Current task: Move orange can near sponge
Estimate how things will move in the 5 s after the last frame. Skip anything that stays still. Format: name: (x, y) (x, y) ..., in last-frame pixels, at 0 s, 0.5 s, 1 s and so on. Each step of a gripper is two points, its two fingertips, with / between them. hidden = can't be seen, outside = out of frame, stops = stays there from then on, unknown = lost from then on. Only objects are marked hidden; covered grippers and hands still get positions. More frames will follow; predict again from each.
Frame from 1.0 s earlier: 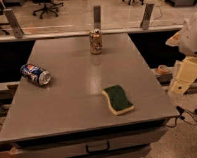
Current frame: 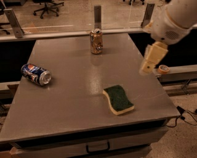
orange can: (96, 42) (96, 42) (96, 42) (96, 42) (96, 42) (96, 42) (96, 42) (94, 41) (93, 41) (95, 37) (95, 37)
robot gripper: (143, 73)/(144, 30) (125, 59)/(132, 15) (125, 60)/(132, 15) (117, 58)/(129, 20) (106, 53)/(123, 23) (96, 51)/(110, 28) (87, 51)/(100, 31) (86, 47)/(95, 32) (84, 44)/(89, 32) (86, 40)/(90, 30) (87, 40)/(90, 29)

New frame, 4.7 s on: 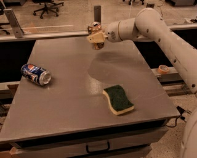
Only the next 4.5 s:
orange can: (96, 36) (95, 37) (95, 41) (98, 48) (106, 55) (112, 64) (114, 69) (116, 72) (116, 73) (116, 73)
robot gripper: (87, 39)/(91, 28) (86, 40)/(90, 30) (87, 44)/(90, 33) (89, 52)/(93, 41) (98, 60)/(101, 48) (104, 69)/(106, 57) (107, 75)/(110, 62) (108, 80)/(111, 65) (116, 84)/(117, 63) (126, 83)/(125, 57)

